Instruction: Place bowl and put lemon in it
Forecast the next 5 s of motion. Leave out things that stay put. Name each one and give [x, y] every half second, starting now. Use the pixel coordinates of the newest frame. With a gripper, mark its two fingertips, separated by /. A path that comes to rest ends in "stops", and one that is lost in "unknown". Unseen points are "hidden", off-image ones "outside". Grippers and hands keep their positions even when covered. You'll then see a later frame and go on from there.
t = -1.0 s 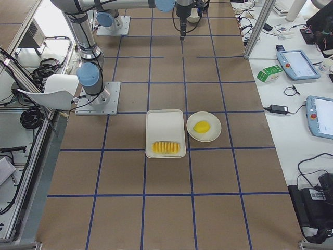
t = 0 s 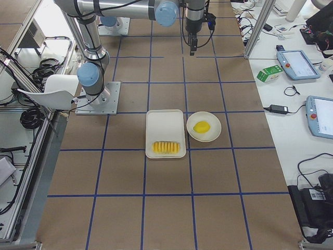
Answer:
yellow lemon: [202, 127] [202, 127] [202, 127] [202, 128] [202, 129] [201, 122] [199, 97] [195, 74] [192, 56] [193, 50] [195, 45]
right gripper: [192, 55]/[193, 51] [199, 87]/[198, 82] [205, 120]/[203, 113] [208, 137]/[205, 129] [207, 137]/[204, 130] [205, 129]/[203, 122] [203, 103]/[201, 97] [197, 80]/[197, 75] [193, 62]/[193, 57] [194, 57]/[194, 51] [195, 52]/[196, 46]

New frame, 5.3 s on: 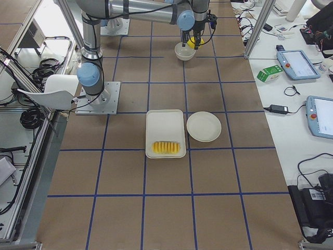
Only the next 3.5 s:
yellow lemon: [196, 43] [194, 43] [191, 45] [188, 47] [186, 49] stops
right gripper: [196, 49]/[196, 43] [195, 49]/[195, 44] [192, 50]/[192, 45] [189, 52]/[189, 47] [187, 51]/[187, 47] [188, 47]/[188, 43] [185, 43]/[185, 39] [181, 38]/[181, 34]

